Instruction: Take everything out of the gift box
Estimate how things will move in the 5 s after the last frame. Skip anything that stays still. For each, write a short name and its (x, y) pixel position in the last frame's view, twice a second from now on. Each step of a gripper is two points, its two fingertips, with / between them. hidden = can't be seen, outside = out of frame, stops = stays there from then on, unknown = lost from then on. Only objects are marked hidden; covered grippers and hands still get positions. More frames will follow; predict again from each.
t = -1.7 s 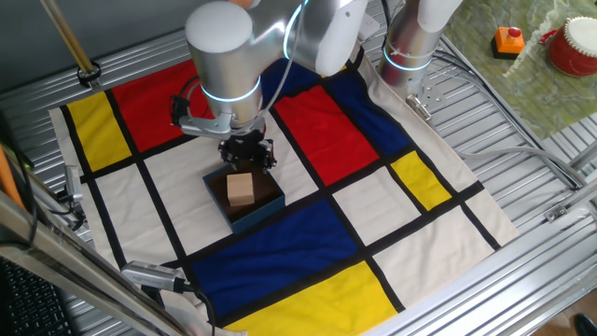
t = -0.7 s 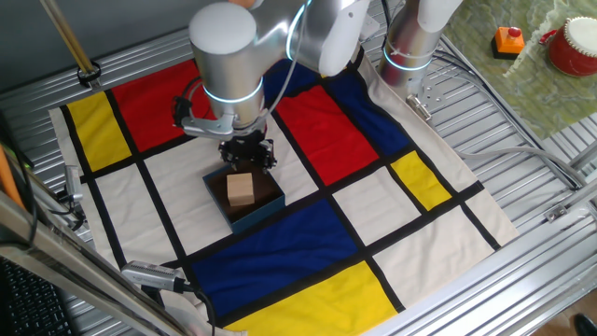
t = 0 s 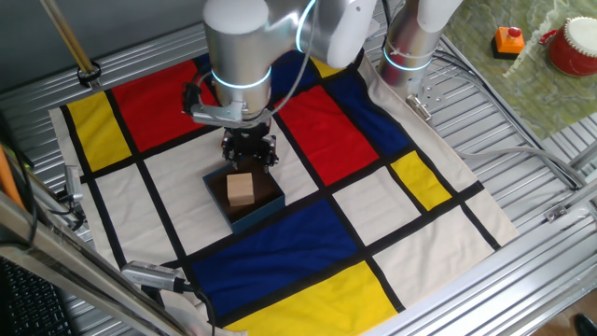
gripper: (264, 170)/(239, 168) (263, 170)/(239, 169) (261, 172)/(237, 170) (257, 176)/(232, 175) (251, 181)/(226, 181) (252, 183)/(223, 184) (257, 182)/(217, 184) (255, 185)/(219, 186) (254, 186)/(222, 187) stops

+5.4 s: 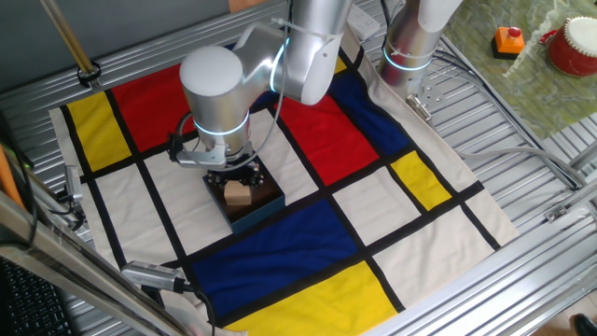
large wooden cube: (239, 189) (239, 184) (238, 173) (231, 141) (227, 123) (228, 118) (231, 112) (233, 111) (231, 122) stops
gripper: (250, 189)/(227, 188) (250, 183)/(227, 181) (252, 176)/(228, 171) (243, 154)/(221, 146) (240, 126)/(218, 117) (242, 119)/(221, 110) (242, 113)/(222, 104) (243, 109)/(223, 100) (245, 109)/(220, 101) (244, 116)/(207, 104) (237, 131)/(210, 117)

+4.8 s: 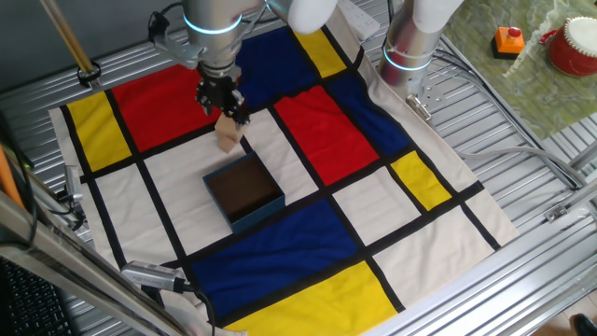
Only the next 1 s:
gripper: (238, 127)/(210, 114) (235, 155)/(211, 137) (238, 179)/(218, 162)

